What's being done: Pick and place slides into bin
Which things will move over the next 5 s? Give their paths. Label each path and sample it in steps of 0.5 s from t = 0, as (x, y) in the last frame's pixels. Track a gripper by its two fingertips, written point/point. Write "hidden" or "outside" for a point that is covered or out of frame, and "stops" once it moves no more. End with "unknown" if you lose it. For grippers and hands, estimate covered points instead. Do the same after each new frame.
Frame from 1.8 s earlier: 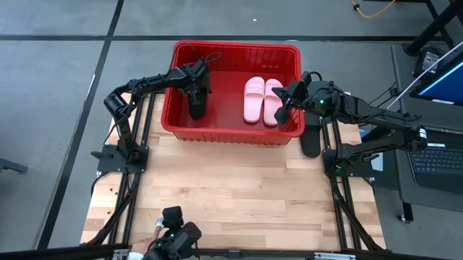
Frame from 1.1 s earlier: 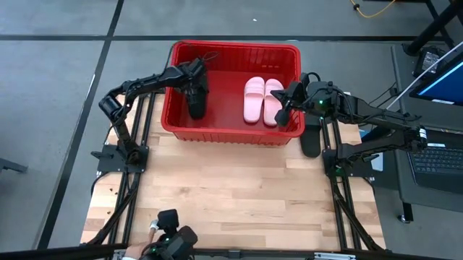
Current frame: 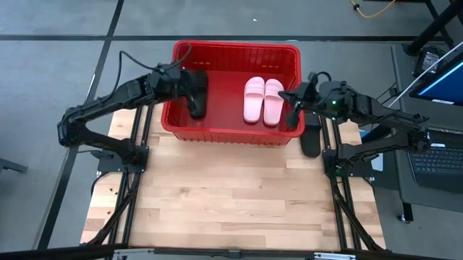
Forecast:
robot's left gripper: (203, 82)/(203, 82) (212, 102)/(212, 102) (214, 110)/(214, 111) stops
robot's right gripper: (278, 93)/(278, 93) (279, 106)/(280, 106) (301, 117)/(301, 117) (318, 128)/(318, 128) (316, 133)/(316, 133) (313, 135)/(317, 129) (313, 135)/(317, 129) (306, 139)/(311, 134) (306, 156)/(309, 150) (305, 159)/(308, 153) (306, 161)/(310, 155)

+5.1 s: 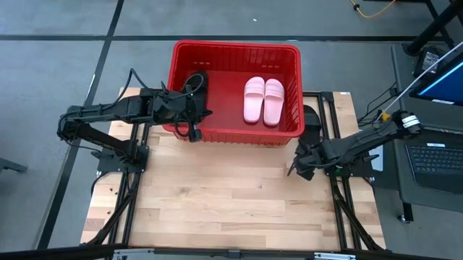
black slide sandal: (310, 131) (310, 131) (310, 130) (309, 135) (301, 151) (293, 171) (274, 177) (254, 179) (243, 159) (238, 135) (232, 111)
robot's left gripper: (212, 113)/(212, 113) (211, 113)/(211, 113) (211, 113)/(211, 113) (211, 113)/(211, 113) (212, 113)/(212, 113) (212, 113)/(212, 113) (212, 113)/(212, 113) (206, 115)/(206, 115) (202, 124)/(202, 124) (203, 121)/(203, 121) (203, 115)/(203, 115)
robot's right gripper: (306, 161)/(309, 155) (306, 161)/(309, 155) (306, 159)/(309, 156) (304, 162)/(304, 162) (296, 172)/(296, 172) (296, 194)/(296, 194) (284, 205)/(284, 205) (270, 204)/(270, 204) (261, 196)/(261, 196) (254, 175)/(254, 175) (247, 150)/(247, 150)

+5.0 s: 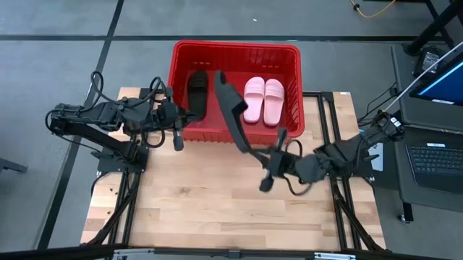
black slide sandal: (232, 111) (239, 81) (229, 80) (223, 87) (230, 90) (225, 94) (223, 93) (221, 92) stops
robot's left gripper: (203, 115)/(203, 115) (201, 110)/(201, 110) (198, 104)/(198, 104) (198, 104)/(198, 104) (198, 104)/(198, 104) (198, 105)/(198, 105) (198, 107)/(198, 107) stops
robot's right gripper: (247, 150)/(247, 150) (244, 112)/(244, 112) (238, 100)/(238, 100) (230, 98)/(230, 98) (232, 95)/(232, 95) (229, 97)/(229, 97) (226, 100)/(226, 100) (224, 104)/(224, 104) (225, 103)/(225, 103) (224, 104)/(225, 102) (218, 104)/(219, 100)

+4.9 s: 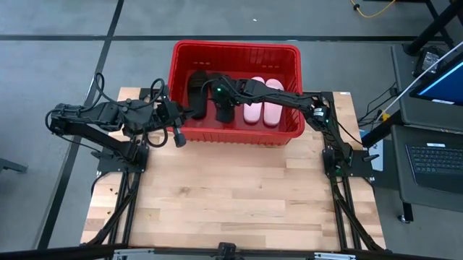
robot's left gripper: (200, 110)/(200, 110) (199, 108)/(199, 108) (187, 103)/(187, 103) (179, 113)/(179, 113) (175, 121)/(175, 121) (169, 120)/(169, 120) (174, 122)/(174, 122) stops
robot's right gripper: (220, 105)/(221, 101) (218, 103)/(219, 100) (226, 96)/(226, 96) (236, 98)/(236, 97) (233, 118)/(233, 118) (245, 120)/(246, 119) (256, 115)/(256, 115) (259, 114)/(259, 114) (269, 117)/(269, 116) (293, 134)/(293, 133) (310, 139)/(310, 138)

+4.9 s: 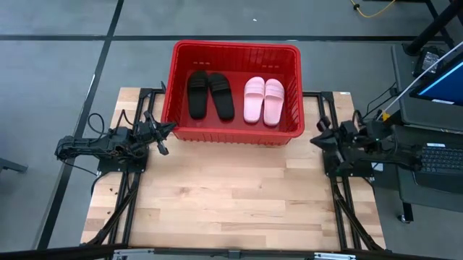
robot's right gripper: (310, 142)/(310, 142) (303, 146)/(303, 144) (295, 157)/(294, 156) stops

